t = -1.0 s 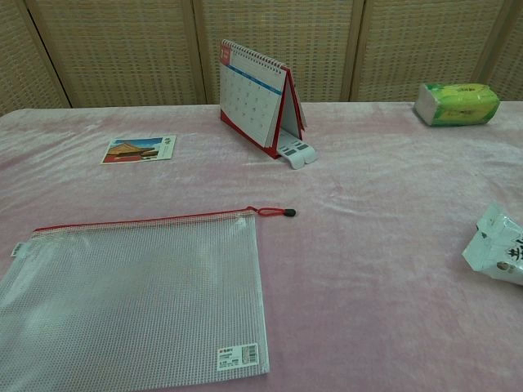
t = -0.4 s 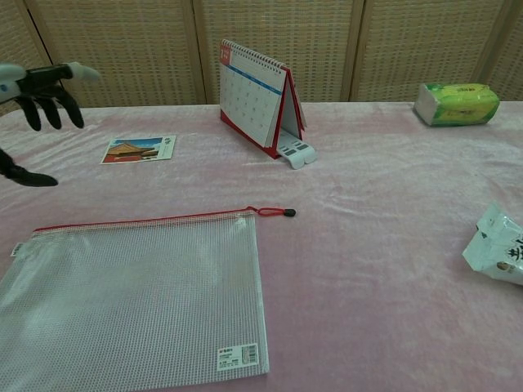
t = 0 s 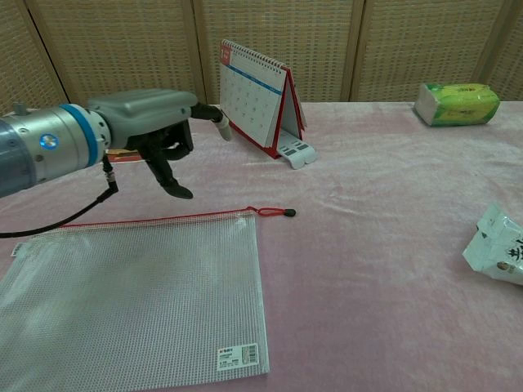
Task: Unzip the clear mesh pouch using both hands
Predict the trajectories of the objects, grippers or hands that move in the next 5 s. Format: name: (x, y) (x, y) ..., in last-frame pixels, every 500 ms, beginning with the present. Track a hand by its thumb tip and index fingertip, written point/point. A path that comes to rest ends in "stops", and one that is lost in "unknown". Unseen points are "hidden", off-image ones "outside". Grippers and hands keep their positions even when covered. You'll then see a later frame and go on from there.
clear mesh pouch with red zipper: (132, 299) (132, 299) (132, 299) (132, 299) (132, 299) (134, 298) (148, 290) (176, 272) (203, 259) (214, 254) (218, 249)
left robot hand: (190, 196)/(228, 138) (249, 201)/(265, 175) (268, 208)/(276, 196) (273, 216)/(280, 205) (276, 218)/(281, 208) (277, 202)/(282, 197) (279, 160)/(283, 156) (287, 118)/(291, 114) (315, 100)/(318, 97) (325, 96)/(329, 91) (326, 89)/(329, 85)
right robot hand: outside outside outside outside outside outside outside outside (402, 185)/(374, 155) (330, 177)/(320, 156) (315, 170)/(319, 153)

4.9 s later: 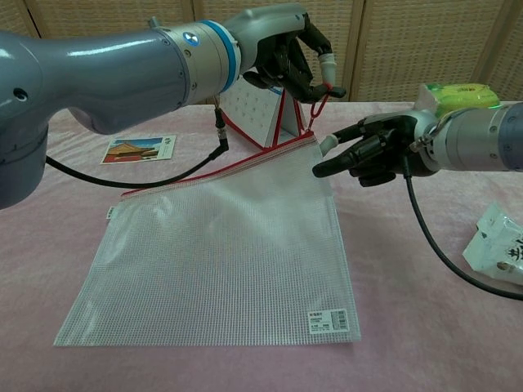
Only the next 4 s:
clear mesh pouch with red zipper: (217, 249) (221, 248) (231, 237) (256, 211) (293, 170) (306, 155) (306, 159) (296, 179) (287, 199)
left robot hand: (326, 89)/(329, 85) (326, 90)/(328, 85) (303, 93)/(305, 88) (248, 102)/(250, 96) (184, 105)/(186, 100) (134, 104)/(136, 98) (132, 110)/(134, 105) outside outside
right robot hand: (315, 171)/(320, 154) (314, 162)/(318, 150) (317, 142)/(321, 134) (337, 103)/(341, 95) (384, 69)/(389, 61) (413, 66)/(419, 58) (413, 78)/(419, 69) outside outside

